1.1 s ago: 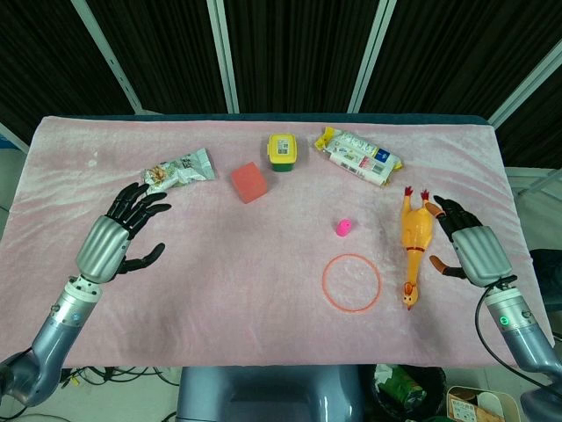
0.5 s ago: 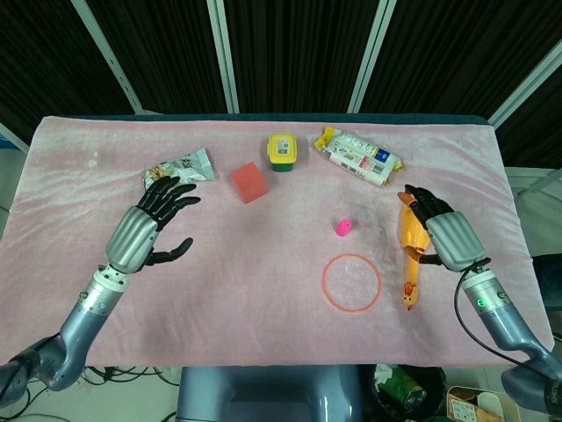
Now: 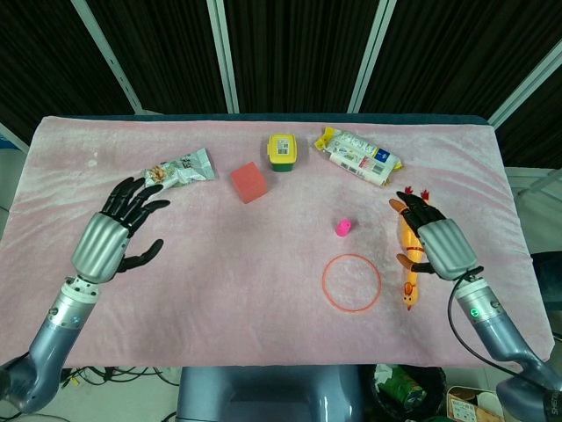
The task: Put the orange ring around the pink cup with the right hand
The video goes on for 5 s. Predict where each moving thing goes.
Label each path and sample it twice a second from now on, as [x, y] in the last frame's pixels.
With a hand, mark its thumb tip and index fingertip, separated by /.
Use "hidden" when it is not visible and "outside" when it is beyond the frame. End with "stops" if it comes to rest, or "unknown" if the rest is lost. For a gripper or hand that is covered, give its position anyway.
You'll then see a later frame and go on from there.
orange ring: [351, 282] [351, 282] [351, 282] [351, 282] [351, 282] [351, 282] [350, 281] [348, 281] [347, 278] [348, 265] [353, 241]
left robot hand: [162, 241]/[169, 202] [56, 285]/[52, 245] [55, 293]/[46, 249] [57, 295]/[46, 247] [57, 295]/[46, 247] [57, 295]/[46, 247] [57, 295]/[46, 247] [56, 295]/[45, 247] [55, 295]/[43, 247] [53, 295]/[41, 247] [51, 294]/[38, 247]
right robot hand: [397, 255]/[390, 200] [403, 304]/[397, 251] [367, 322]/[358, 296] [354, 317]/[350, 303] [354, 311]/[354, 309] [354, 311]/[354, 309] [353, 311]/[354, 309] [353, 310]/[353, 307] [353, 306]/[353, 305] [355, 295]/[355, 293] [358, 271]/[358, 269]

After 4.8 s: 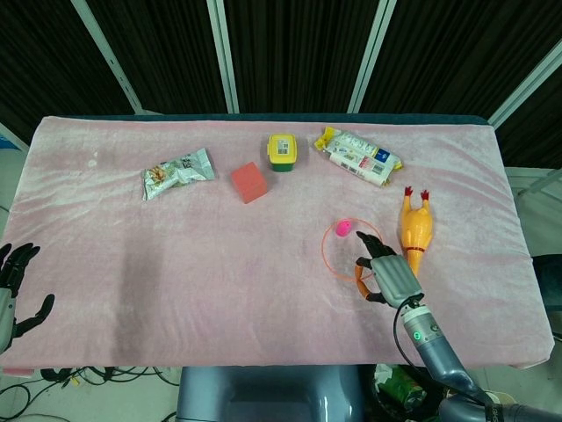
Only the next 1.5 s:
orange ring: [352, 249] [353, 229] stops
right robot hand: [358, 280]/[358, 278] [358, 257]/[358, 255] [355, 254]/[352, 242] [361, 263]/[354, 243]

